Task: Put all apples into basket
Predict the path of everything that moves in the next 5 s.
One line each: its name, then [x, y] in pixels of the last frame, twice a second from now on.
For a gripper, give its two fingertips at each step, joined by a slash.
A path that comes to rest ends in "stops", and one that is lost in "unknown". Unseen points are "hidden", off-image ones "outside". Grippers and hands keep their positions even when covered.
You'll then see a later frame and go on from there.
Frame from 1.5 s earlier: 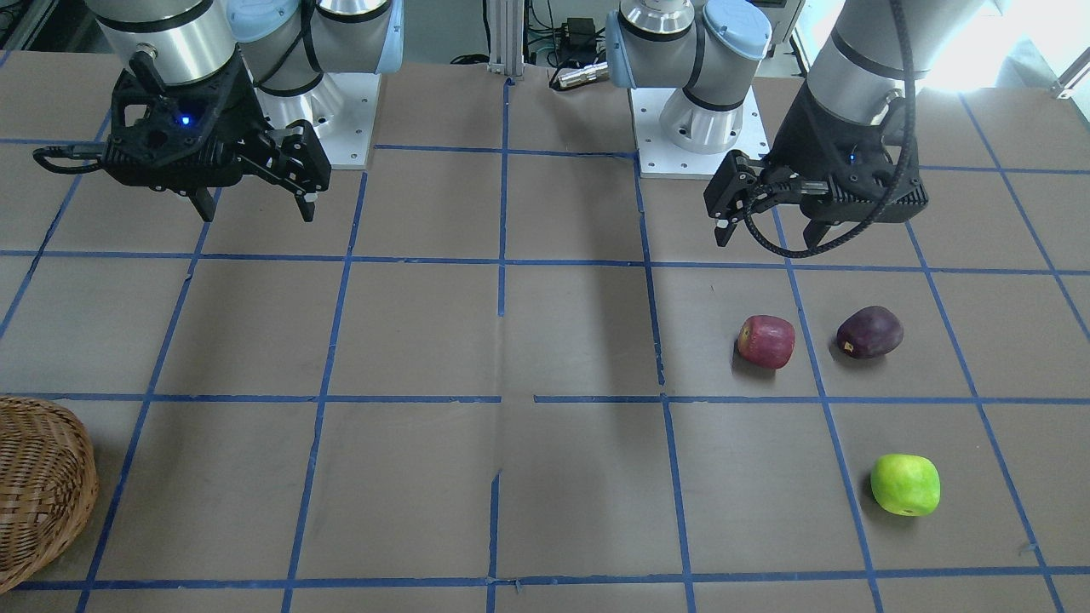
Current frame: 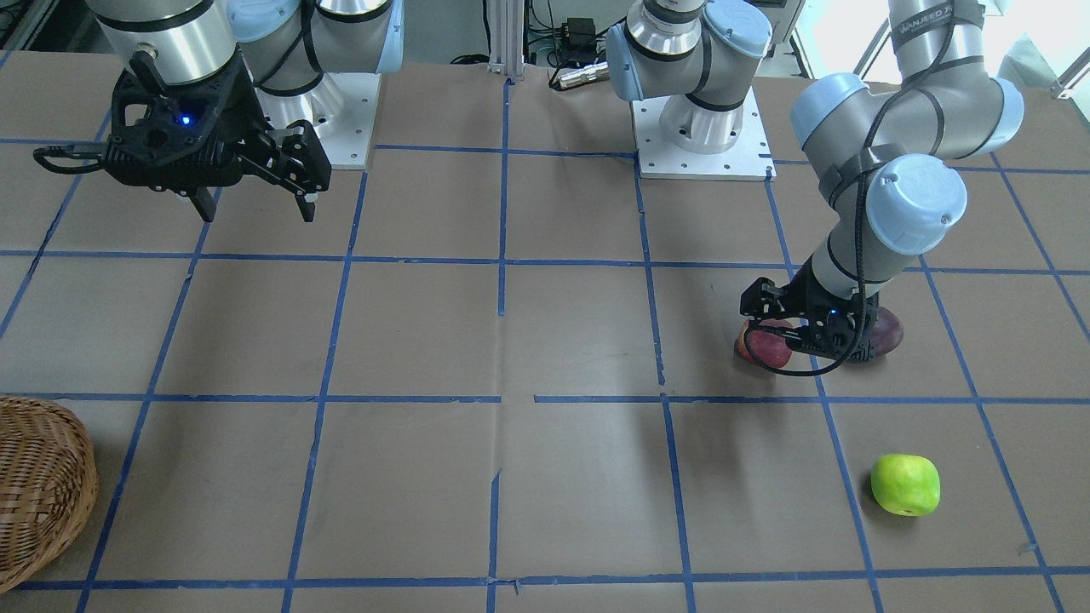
red apple: [766, 342] [766, 342] [766, 342] [716, 346] [612, 354] [509, 362] [452, 365] stops
robot's left gripper: [818, 337]/[754, 324] [808, 348]/[752, 337] [796, 351]/[744, 342] [745, 342]/[703, 336] [575, 348]/[530, 343] [483, 356]/[436, 352] [542, 363]/[479, 358] [762, 349]/[695, 340] [904, 329]/[840, 315] [921, 326]/[864, 301] [918, 336]/[867, 305]
robot's right gripper: [308, 219]/[216, 217] [308, 218]/[216, 217] [308, 218]/[216, 217] [308, 218]/[216, 217] [308, 218]/[216, 217] [308, 218]/[216, 217] [308, 218]/[216, 217] [309, 222]/[217, 221] [339, 242]/[253, 243] [434, 321]/[360, 330] [467, 377]/[402, 387]

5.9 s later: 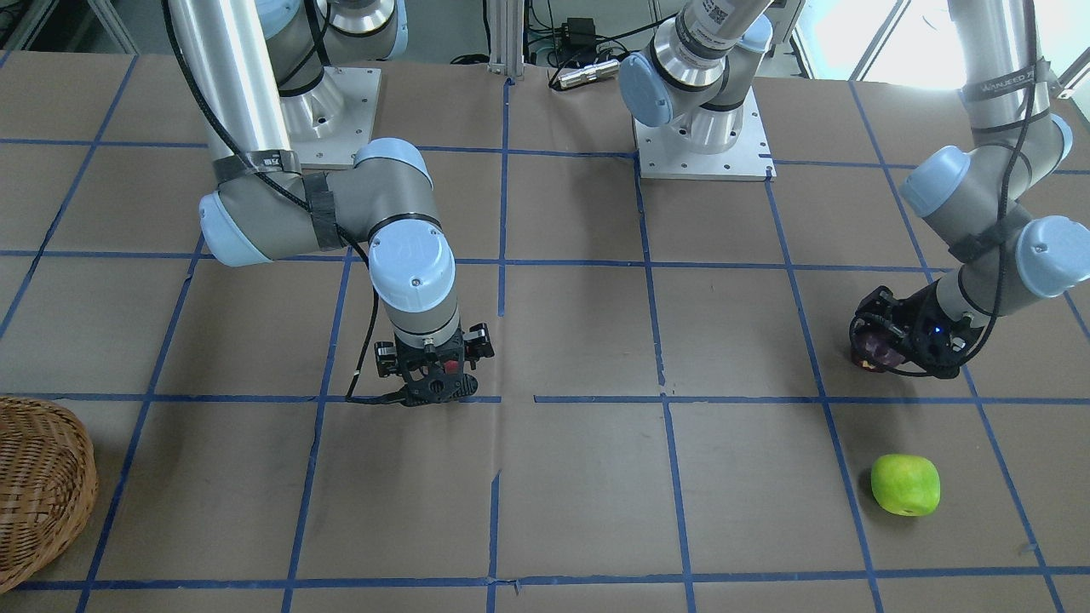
red apple: [455, 364] [451, 355] [435, 353] [397, 365] [305, 389] [126, 432] [24, 456] hidden hidden hidden hidden
dark purple apple: [877, 344] [849, 341] [802, 338] [719, 335] [628, 337] [523, 347] [463, 352] stops
robot's left gripper: [902, 358]/[857, 328] [903, 353]/[859, 328] [822, 345]/[774, 323] [754, 332]/[706, 315] [644, 336]/[596, 329] [520, 346]/[473, 341] [497, 356]/[439, 347] [609, 386]/[548, 372] [843, 411]/[779, 396] [957, 466]/[883, 443] [946, 492]/[876, 468]
robot's right gripper: [468, 367]/[407, 377] [472, 346]/[414, 357] [477, 334]/[421, 346] [453, 339]/[408, 347] [333, 407]/[280, 406] [140, 445]/[83, 444] outside outside outside outside outside

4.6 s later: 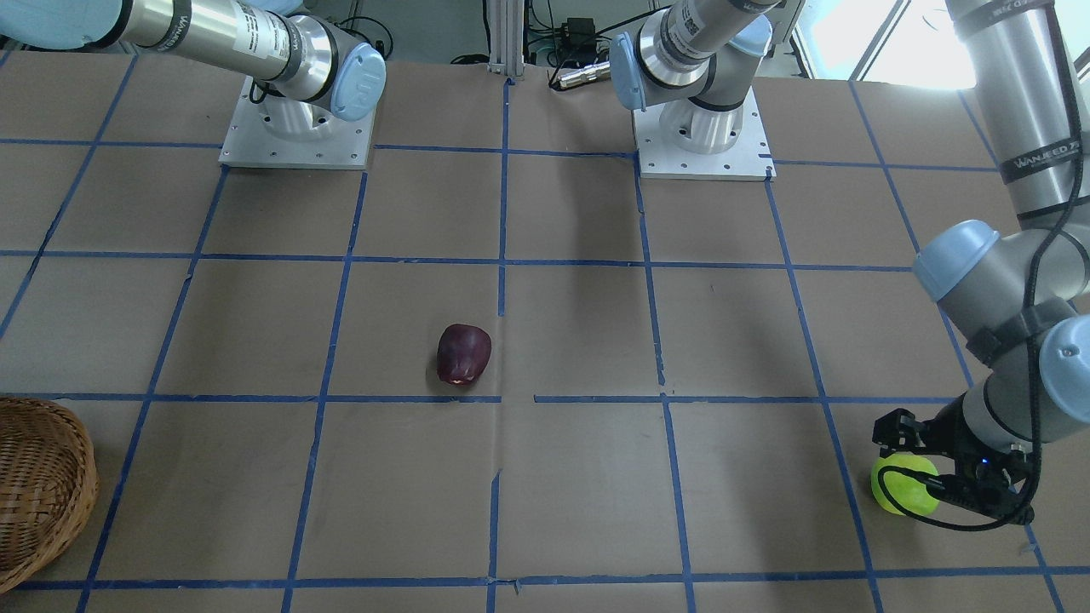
dark purple apple: [463, 352] [463, 352] [463, 352] [463, 352] [463, 352] [463, 352] [463, 352] [463, 352] [463, 352] [457, 355] [387, 381]
green apple: [904, 485] [909, 488] [913, 490] [904, 485] [853, 457] [803, 430] [757, 406] [740, 402] [721, 406] [699, 409] [653, 399]
robot's left gripper: [959, 475]/[886, 451] [947, 491]/[878, 468] [934, 492]/[876, 474] [935, 482]/[876, 465] [854, 438]/[796, 422] [814, 417]/[758, 405] [779, 400]/[722, 390] [763, 398]/[706, 387] [753, 404]/[696, 391] [724, 405]/[668, 390] [681, 393]/[624, 383]
robot's right gripper: outside outside outside outside [41, 474]/outside [234, 434]/[153, 445] [399, 387]/[326, 381] [480, 361]/[413, 353] [495, 362]/[434, 356] [481, 356]/[422, 349] [475, 363]/[425, 359]

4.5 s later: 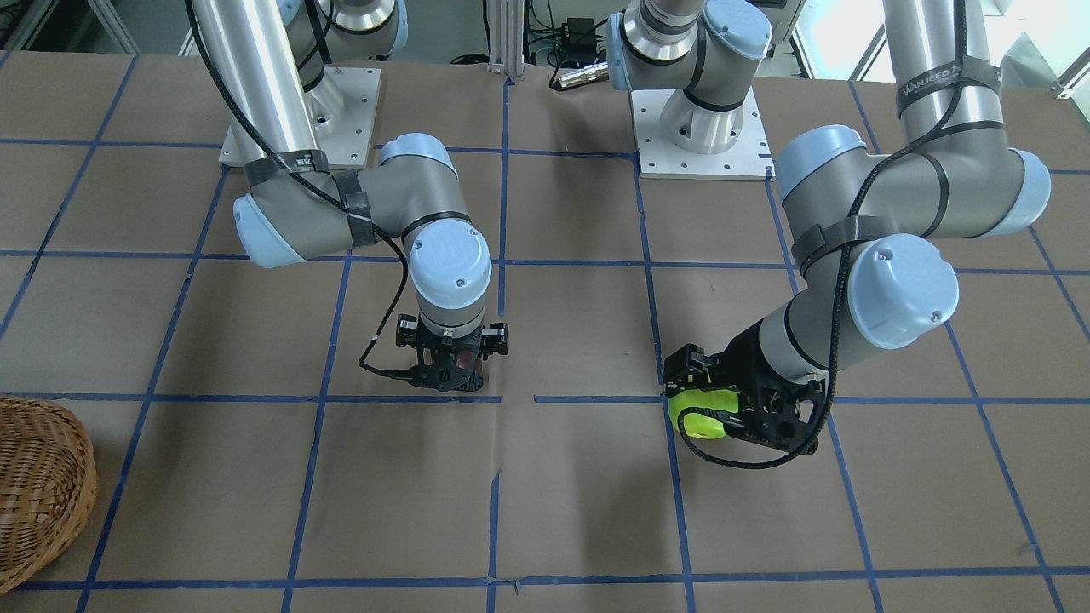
dark purple apple: [463, 352] [393, 379] [323, 405] [288, 419] hidden hidden hidden hidden hidden hidden hidden
green apple: [703, 410] [657, 400] [610, 390] [563, 383] [517, 378] [472, 374] [458, 373] stops
robot's left gripper: [727, 405]/[671, 390] [684, 393]/[626, 383] [652, 384]/[595, 376] [567, 371]/[510, 367] [489, 372]/[435, 371] [500, 384]/[436, 385] [593, 371]/[524, 377] [758, 309]/[680, 306] [784, 254]/[701, 248] [791, 241]/[706, 236] [790, 238]/[706, 235]
robot's right gripper: [481, 356]/[422, 350] [475, 361]/[426, 357] [417, 393]/[361, 392] [214, 420]/[147, 426] [29, 459]/outside outside outside outside [60, 480]/outside [285, 421]/[203, 436] [441, 390]/[369, 394]

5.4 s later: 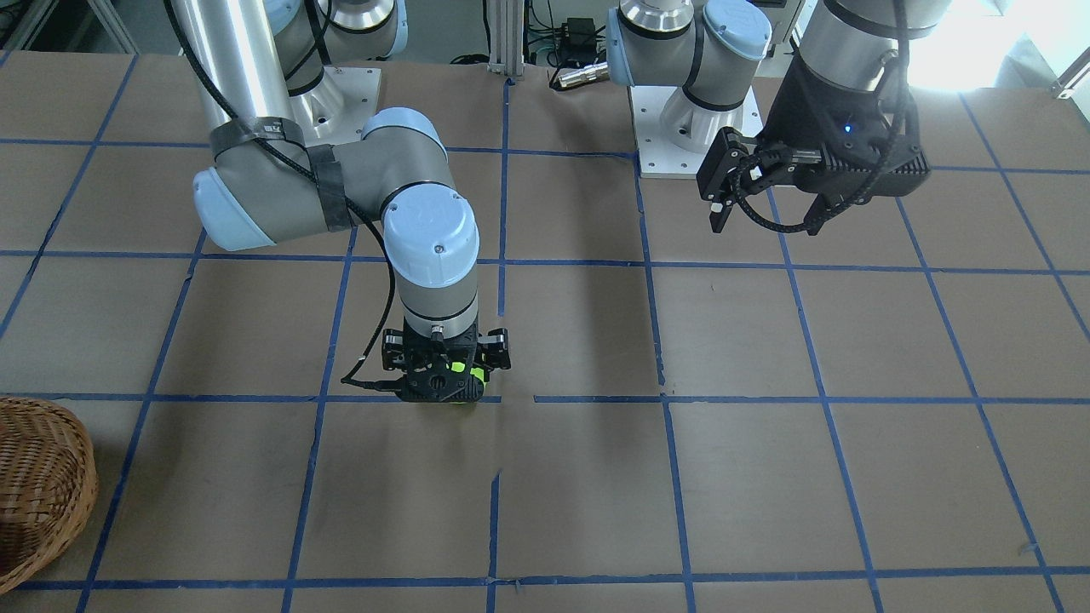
green apple: [458, 373] [458, 373] [458, 373] [458, 373] [365, 399] [241, 424] [135, 464] [31, 504] [7, 518] [11, 523] [17, 523]
robot's right gripper: [480, 378]/[413, 377] [486, 373]/[423, 371] [489, 381]/[427, 379] [484, 381]/[423, 379] [447, 397]/[389, 394] [279, 426]/[212, 422] [113, 443]/[35, 452] [26, 496]/outside [28, 513]/outside [31, 511]/outside [23, 505]/outside

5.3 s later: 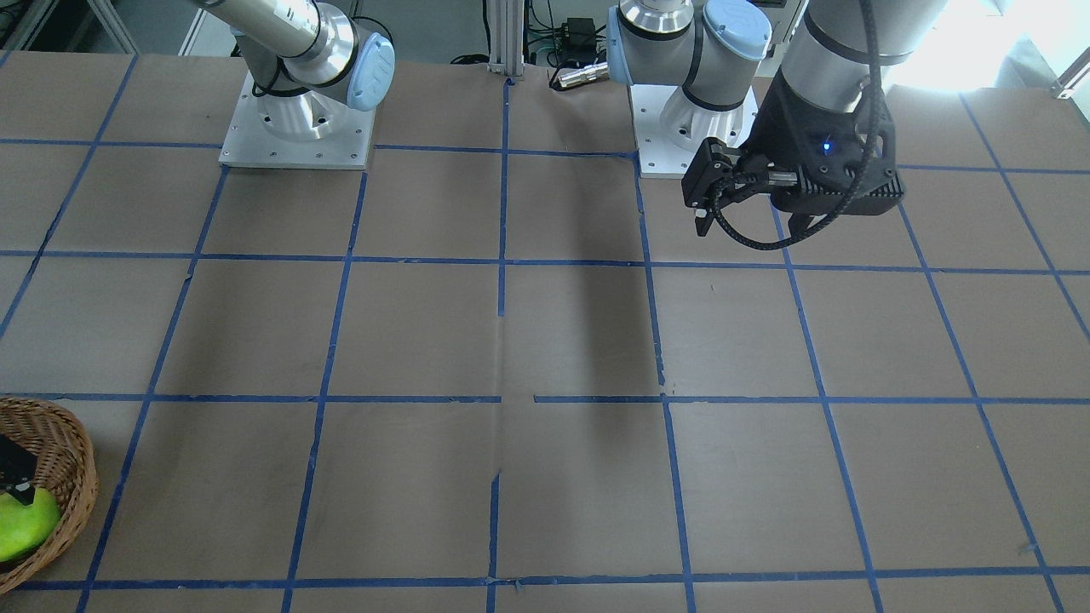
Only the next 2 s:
robot's right gripper: [15, 500]/outside [12, 438]/outside [93, 340]/[5, 354] [220, 284]/[132, 281] [292, 255]/[206, 245]

